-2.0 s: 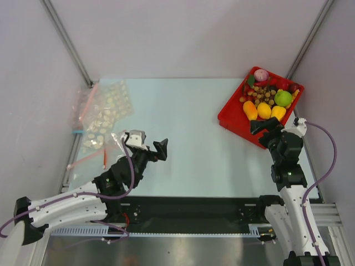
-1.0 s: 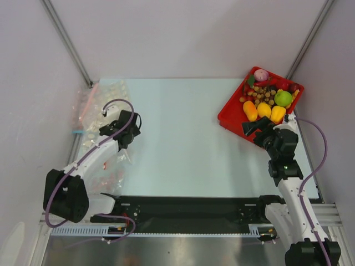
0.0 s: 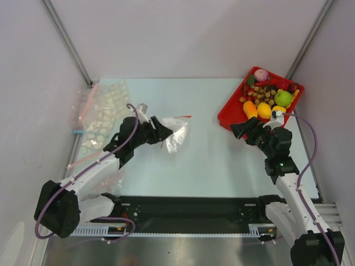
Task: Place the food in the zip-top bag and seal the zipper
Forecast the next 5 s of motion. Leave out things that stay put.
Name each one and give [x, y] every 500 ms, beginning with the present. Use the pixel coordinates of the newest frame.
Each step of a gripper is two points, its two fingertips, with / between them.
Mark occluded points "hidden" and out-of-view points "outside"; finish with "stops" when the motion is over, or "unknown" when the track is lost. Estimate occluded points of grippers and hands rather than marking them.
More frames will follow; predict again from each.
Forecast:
clear zip-top bag with orange zipper: [175, 134] [184, 142] [192, 150] [194, 149] [194, 148] [190, 152] [190, 163] [192, 167] [197, 161] [198, 159] [194, 156]
robot's left gripper: [165, 134]/[173, 131] [169, 137]/[182, 138] [156, 134]/[171, 133] [132, 139]/[146, 131] [133, 140]/[146, 132] [147, 134]/[160, 133] [151, 132]/[162, 136] [167, 138]/[176, 147] [170, 137]/[177, 151] [178, 143]/[182, 149] [182, 144]/[182, 144]
robot's right gripper: [231, 125]/[244, 129] [208, 136]/[221, 135] [190, 144]/[206, 137] [180, 163]/[188, 148] [186, 153]/[186, 153] [195, 130]/[195, 130] [190, 148]/[190, 148] [194, 148]/[194, 148] [197, 145]/[197, 145] [198, 144]/[198, 144] [198, 143]/[201, 136]

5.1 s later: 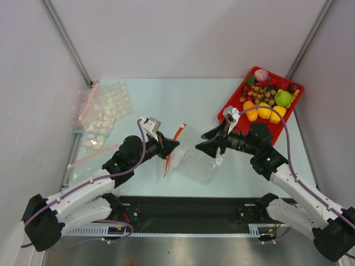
clear zip-top bag with orange zipper: [192, 155] [173, 149] [174, 144] [161, 141] [167, 141] [170, 140] [172, 138] [179, 136] [183, 132] [185, 131] [190, 133]
robot's left gripper: [179, 142]/[179, 142] [157, 136]/[157, 136] [153, 136]/[153, 136] [152, 136]/[152, 136] [155, 138]/[155, 138] [156, 139]/[156, 139] [158, 139]/[162, 139] [159, 140]/[170, 141] [170, 142]/[181, 145] [173, 141]/[187, 147] [183, 144]/[197, 158]
robot's right gripper: [196, 146]/[201, 136] [174, 160]/[185, 148] [192, 144]/[210, 135] [173, 157]/[183, 147] [164, 169]/[170, 159] [161, 167]/[166, 160] [164, 159]/[164, 159] [177, 146]/[177, 146] [183, 141]/[183, 141] [190, 139]/[190, 139] [198, 137]/[198, 137]

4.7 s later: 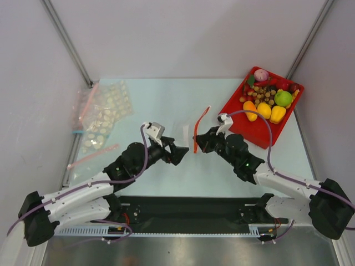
clear zip-top bag with orange zipper: [189, 132] [191, 134] [193, 135] [191, 138] [191, 141] [194, 146] [197, 152] [199, 149] [202, 146] [200, 145] [199, 143]
robot's left gripper: [175, 139]/[188, 148] [187, 147]/[199, 162] [193, 146]/[193, 146] [196, 149]/[196, 149] [200, 156]/[200, 156] [194, 148]/[202, 161] [180, 137]/[198, 151] [170, 135]/[188, 150] [186, 139]/[204, 153] [188, 137]/[203, 146] [201, 138]/[201, 138]
robot's right gripper: [194, 137]/[194, 137] [200, 135]/[200, 135] [199, 137]/[199, 137] [203, 134]/[205, 134] [205, 130]/[208, 131] [209, 130]/[209, 130] [201, 135]/[201, 135] [210, 130]/[210, 130] [202, 135]/[202, 135] stops

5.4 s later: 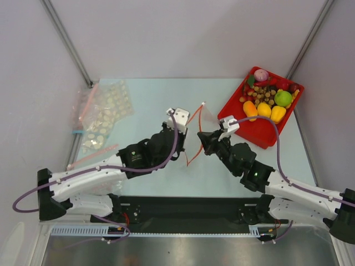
clear zip-top bag with orange zipper: [194, 136] [188, 138] [186, 142] [187, 142] [188, 143] [187, 143] [185, 140] [182, 136] [179, 133] [178, 134] [178, 138]
robot's left gripper: [184, 129]/[184, 129] [177, 126]/[177, 126] [186, 135]/[186, 135] [188, 135]/[188, 135] [188, 136]/[188, 136] [185, 137]/[190, 139] [175, 130]/[175, 130] [171, 131]/[171, 131] [163, 128]/[163, 128] [169, 130]/[169, 130] [175, 132]/[175, 132]
robot's right gripper: [199, 132]/[199, 132] [191, 128]/[191, 128] [202, 132]/[202, 132] [196, 132]/[207, 132] [195, 139]/[195, 139] [194, 138]/[194, 138] [196, 135]/[205, 135] [195, 135]/[207, 135] [198, 134]/[210, 135] [191, 136]/[205, 135] [186, 137]/[200, 135]

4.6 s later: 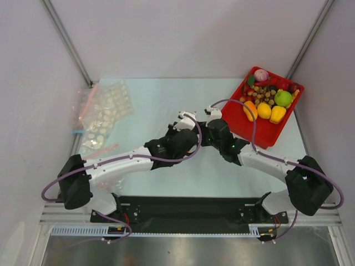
clear zip-top bag with orange zipper: [178, 134] [178, 139] [177, 140] stops
bunch of tan longans: [264, 96] [264, 96] [264, 96] [264, 96] hidden hidden hidden [263, 95] [251, 94] [231, 120] [219, 131]
robot's left gripper: [172, 132]/[172, 132] [175, 133]/[175, 133] [174, 133]/[174, 133] [175, 134]/[175, 134] [177, 134]/[177, 134] [180, 135]/[180, 135] stops
robot's right gripper: [188, 136]/[202, 135] [187, 137]/[201, 134] [207, 124]/[224, 123] [250, 104]/[266, 114] [258, 81]/[275, 90] [262, 79]/[277, 87] [273, 84]/[273, 84] [272, 77]/[272, 77] [262, 82]/[263, 82] [245, 111]/[246, 111] [233, 118]/[233, 118]

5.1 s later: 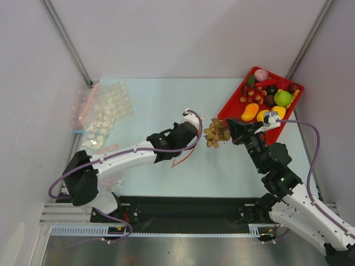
clear zip-top bag with orange zipper: [180, 141] [181, 141] [183, 142] [184, 143] [187, 144] [187, 144] [189, 145] [191, 147] [194, 149] [197, 149] [198, 150]
bunch of tan longans: [217, 132] [205, 143] [201, 147] [198, 147] [203, 141] [203, 144] [203, 148] [204, 150] stops
robot's left gripper: [181, 136]/[181, 136] [182, 135]/[182, 135] [185, 137]/[185, 137] [186, 138]/[186, 138] [186, 138]/[186, 138] [189, 140]/[189, 140] [190, 142]/[190, 142] [191, 142]/[191, 142] [196, 144]/[196, 144] [203, 146]/[203, 146] [203, 145]/[203, 145]
robot's right gripper: [229, 119]/[229, 119] [214, 128]/[214, 128] [207, 135]/[207, 135] [206, 131]/[206, 131] [212, 123]/[212, 123] [209, 126]/[209, 126] [208, 128]/[208, 128] [210, 131]/[210, 131] [214, 134]/[215, 134] [225, 131]/[225, 131] [217, 132]/[217, 133]

